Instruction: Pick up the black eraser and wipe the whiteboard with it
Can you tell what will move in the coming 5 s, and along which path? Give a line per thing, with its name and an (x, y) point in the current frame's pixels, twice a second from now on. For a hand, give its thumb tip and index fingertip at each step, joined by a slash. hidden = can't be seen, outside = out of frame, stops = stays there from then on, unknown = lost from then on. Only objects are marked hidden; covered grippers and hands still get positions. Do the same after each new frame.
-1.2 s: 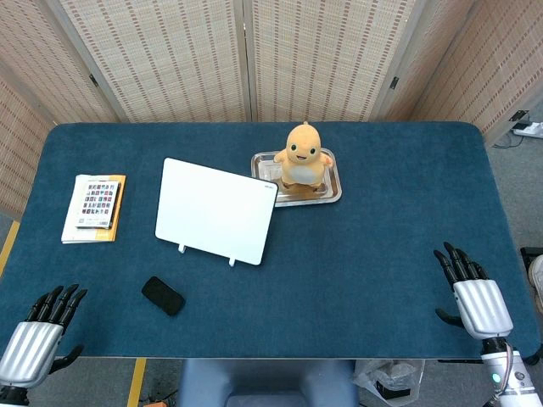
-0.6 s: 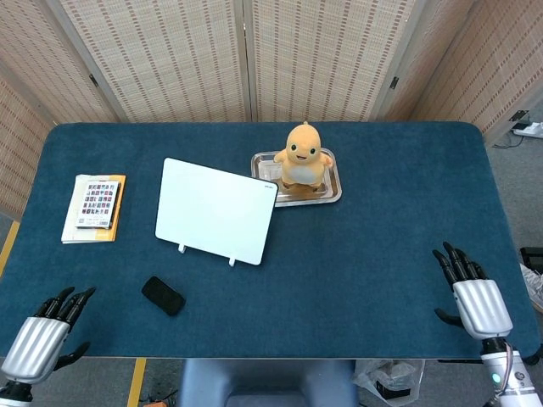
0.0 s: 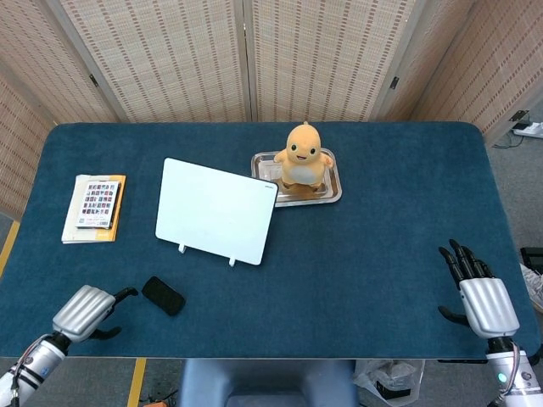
black eraser: (163, 296) (163, 296) (163, 296) (162, 297) (161, 296) (160, 277) (169, 242) (186, 225) (198, 221) (207, 222) (208, 222)
left robot hand: (120, 328)/(137, 293) (144, 315)/(158, 279) (153, 313)/(172, 283) (157, 312)/(174, 285) (159, 309)/(173, 284) (161, 291)/(169, 266) (172, 258)/(172, 232) (189, 240)/(190, 215) (202, 235)/(204, 210) (211, 235)/(213, 211) (213, 238)/(220, 200)
right robot hand: (439, 307)/(440, 248) (440, 307)/(441, 248) (441, 306)/(442, 247) (441, 305)/(443, 246) (441, 305)/(443, 246) (441, 306)/(444, 246) (445, 306)/(450, 245) (451, 304)/(457, 243) (455, 302)/(464, 240) (459, 301)/(470, 239) (460, 302)/(472, 240)

